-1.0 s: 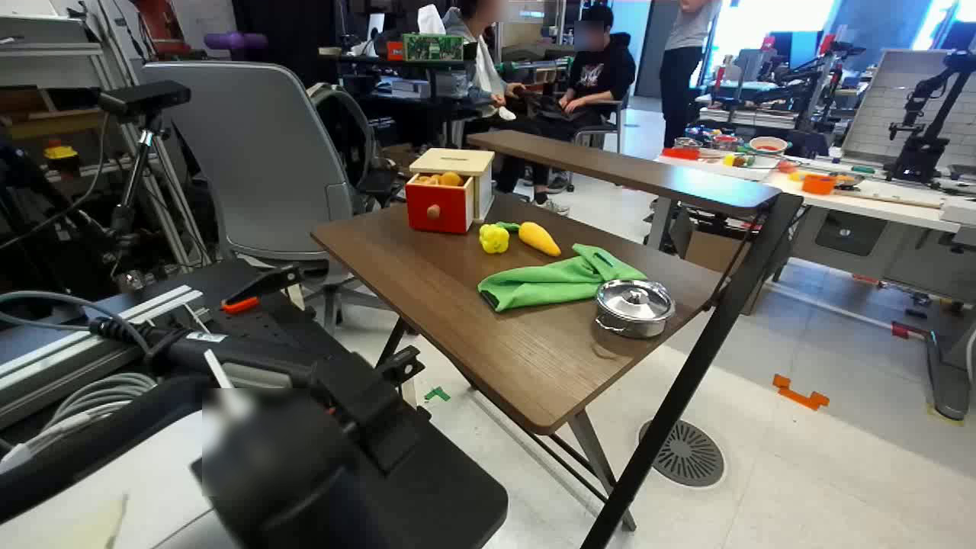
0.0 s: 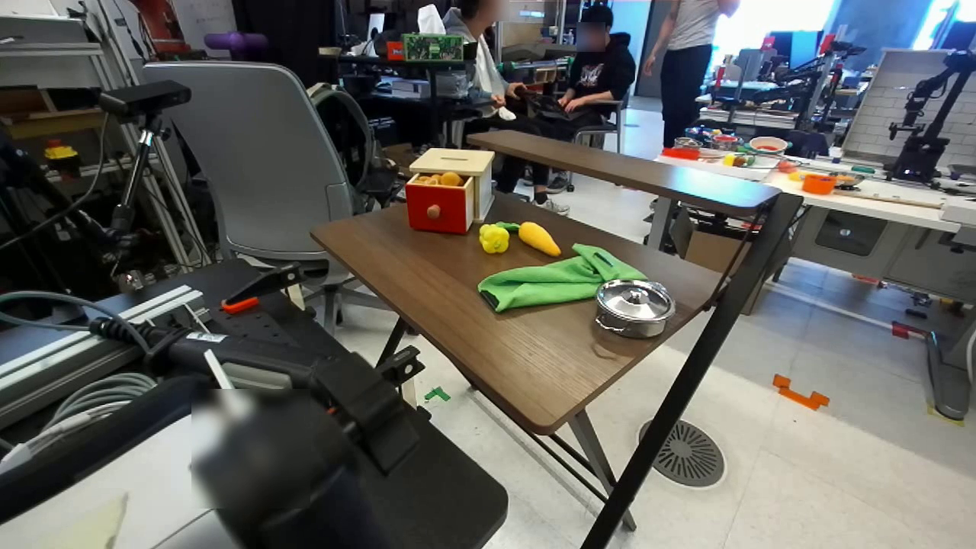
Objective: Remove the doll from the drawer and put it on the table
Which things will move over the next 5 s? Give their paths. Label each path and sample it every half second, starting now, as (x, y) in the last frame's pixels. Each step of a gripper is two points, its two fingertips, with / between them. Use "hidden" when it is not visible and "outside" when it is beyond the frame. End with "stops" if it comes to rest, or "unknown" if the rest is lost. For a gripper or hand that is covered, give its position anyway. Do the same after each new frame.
small brown plush doll: (442, 181) (442, 181) (442, 181) (442, 181) (442, 181) (442, 181) (442, 181) (442, 181) (440, 168) (437, 151) (436, 190)
gripper: outside (431, 96)/(394, 90) (437, 147)/(400, 141) (452, 161)/(415, 155) (454, 167)/(418, 162) (460, 174)/(429, 170) (454, 180)/(443, 178) (453, 180)/(452, 180) (452, 162)/(451, 161) (446, 134)/(445, 134) (440, 184)/(439, 184)

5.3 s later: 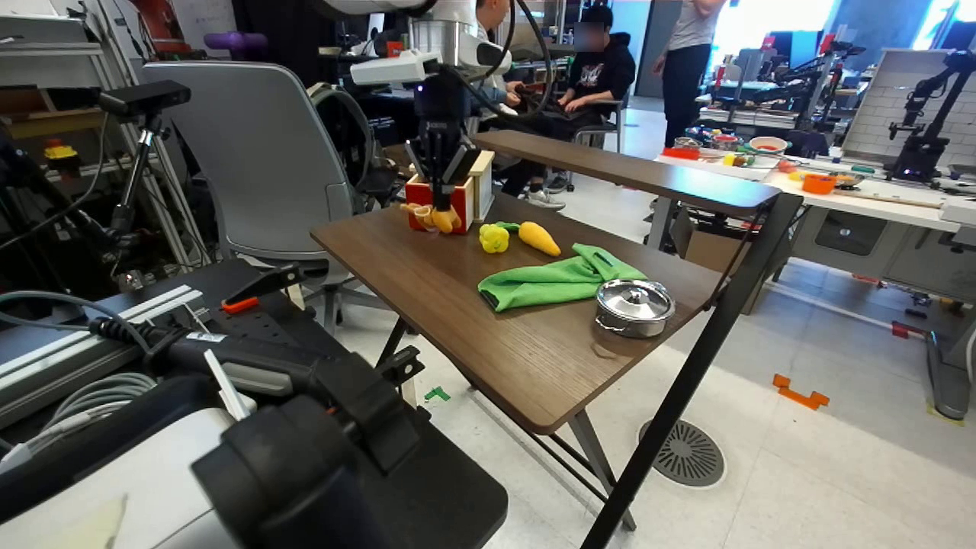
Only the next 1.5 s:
small brown plush doll: (436, 218) (439, 240) (443, 263) (445, 281)
gripper: (444, 210)/(443, 210) (449, 254)/(448, 253) (460, 271)/(451, 268) (487, 246)/(463, 237)

